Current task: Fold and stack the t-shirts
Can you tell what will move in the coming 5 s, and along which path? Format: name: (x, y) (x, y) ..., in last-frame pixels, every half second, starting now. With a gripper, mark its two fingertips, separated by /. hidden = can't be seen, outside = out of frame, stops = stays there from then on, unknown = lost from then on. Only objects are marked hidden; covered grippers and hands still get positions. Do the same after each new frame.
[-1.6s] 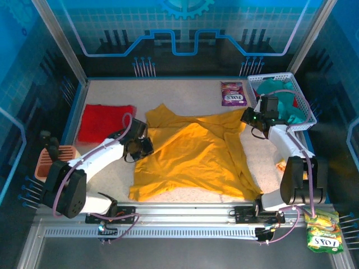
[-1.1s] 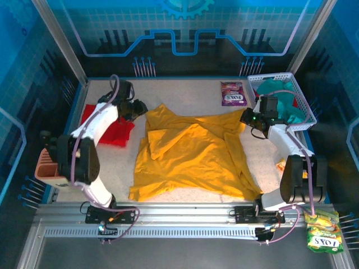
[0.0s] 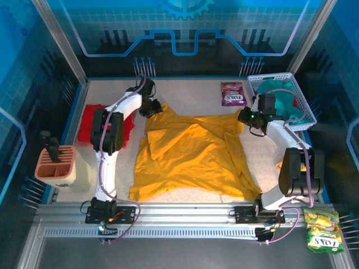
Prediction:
yellow t-shirt: (193, 153) (193, 153) (193, 152) (193, 152) (193, 150) (192, 141) (193, 135) stops
robot's left gripper: (155, 115)/(160, 113) (149, 117)/(158, 114) (140, 114)/(147, 112) (146, 113)/(149, 112) (145, 95)/(146, 95) (135, 76)/(135, 76) (143, 59)/(143, 59) (136, 64)/(147, 62) (132, 96)/(145, 92) (130, 136)/(143, 130) (130, 160)/(143, 154)
robot's right gripper: (240, 116)/(240, 116) (240, 116)/(240, 116) (239, 116)/(239, 116) (239, 116)/(239, 116) (240, 98)/(240, 98) (240, 88)/(240, 88) (245, 89)/(245, 89) (242, 77)/(248, 82) (237, 94)/(252, 104) (230, 120)/(244, 130) (220, 129)/(235, 137)

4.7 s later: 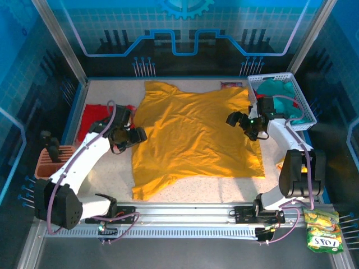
robot's left gripper: (130, 144)/(143, 139) (130, 169)/(142, 163) (131, 192)/(138, 188) (132, 201)/(139, 197) (132, 200)/(139, 196) (139, 185)/(139, 185) (139, 168)/(139, 168) (136, 164)/(136, 164) (131, 160)/(131, 160) stops
robot's right gripper: (228, 123)/(242, 134) (221, 130)/(237, 136) (225, 139)/(242, 145) (230, 141)/(246, 149) (237, 141)/(252, 150) (248, 157)/(261, 168) (250, 175)/(256, 181) (252, 171)/(252, 171) (242, 150)/(247, 154) (246, 149)/(257, 158) (250, 160)/(251, 161)

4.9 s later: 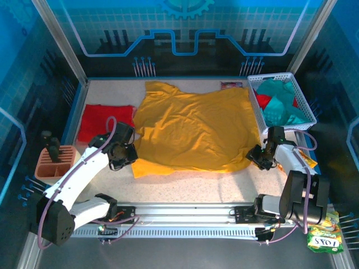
yellow t-shirt: (195, 131) (194, 124) (182, 99) (200, 120) (198, 140) (192, 153) (190, 149) (191, 141) (192, 137) (192, 142) (193, 146)
robot's left gripper: (130, 160)/(131, 160) (132, 143)/(133, 143) (118, 76)/(119, 76) (90, 78)/(90, 78) (64, 58)/(64, 58) (137, 78)/(137, 78) (140, 79)/(140, 78) (139, 74)/(139, 74) (137, 74)/(137, 74) (136, 90)/(136, 90) (134, 107)/(135, 107)
robot's right gripper: (248, 159)/(253, 163) (254, 141)/(255, 141) (275, 90)/(275, 90) (302, 87)/(302, 87) (325, 82)/(325, 82) (267, 102)/(267, 102) (248, 117)/(248, 117) (254, 99)/(254, 99) (248, 89)/(248, 89) (245, 99)/(245, 99) (246, 117)/(246, 117)

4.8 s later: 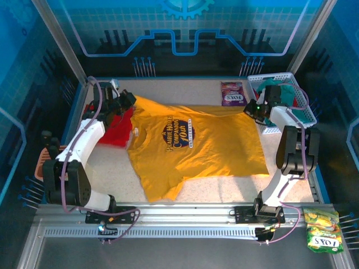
robot's left gripper: (134, 98)/(134, 98) (135, 116)/(135, 116) (136, 131)/(136, 130) (134, 141)/(135, 139) (137, 140)/(145, 136) (154, 148)/(161, 149) (155, 142)/(162, 144) (159, 139)/(159, 139) (163, 137)/(163, 137) (154, 132)/(161, 135) (153, 129)/(161, 130)
robot's right gripper: (245, 111)/(245, 111) (249, 122)/(249, 122) (249, 124)/(249, 124) (248, 125)/(252, 127) (236, 123)/(252, 131) (230, 128)/(247, 136) (230, 129)/(247, 137) (230, 129)/(247, 137) (230, 130)/(246, 138) (229, 131)/(245, 138) (228, 132)/(243, 139)

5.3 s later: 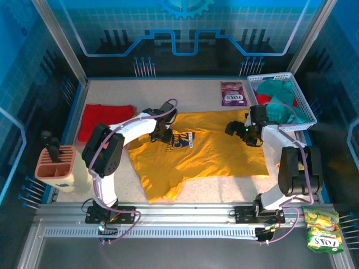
robot's left gripper: (159, 137)/(166, 140) (160, 138)/(163, 139) (160, 139)/(160, 139) (166, 151)/(166, 152) (160, 149)/(168, 152) (138, 148)/(144, 146) (139, 146)/(144, 144) (140, 143)/(142, 143) (138, 143)/(138, 143) (139, 154)/(141, 153) (138, 156)/(145, 154)
robot's right gripper: (228, 132)/(243, 139) (228, 133)/(243, 140) (227, 133)/(242, 141) (227, 133)/(242, 141) (227, 134)/(242, 141) (227, 136)/(241, 143) (227, 136)/(241, 144) (226, 137)/(241, 144) (226, 137)/(240, 144) (226, 137)/(240, 145) (233, 138)/(250, 145)

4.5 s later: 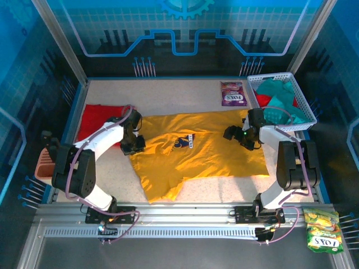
robot's left gripper: (139, 153)/(141, 152) (137, 156)/(144, 154) (141, 187)/(150, 184) (142, 208)/(150, 204) (147, 206)/(154, 203) (154, 189)/(154, 189) (153, 158)/(153, 158) (145, 152)/(151, 148) (149, 164)/(154, 160) (149, 166)/(154, 163) (148, 168)/(154, 164)
robot's right gripper: (226, 137)/(240, 145) (232, 138)/(249, 145) (241, 152)/(257, 162) (248, 155)/(260, 167) (251, 166)/(259, 174) (255, 167)/(255, 167) (254, 152)/(254, 152) stops

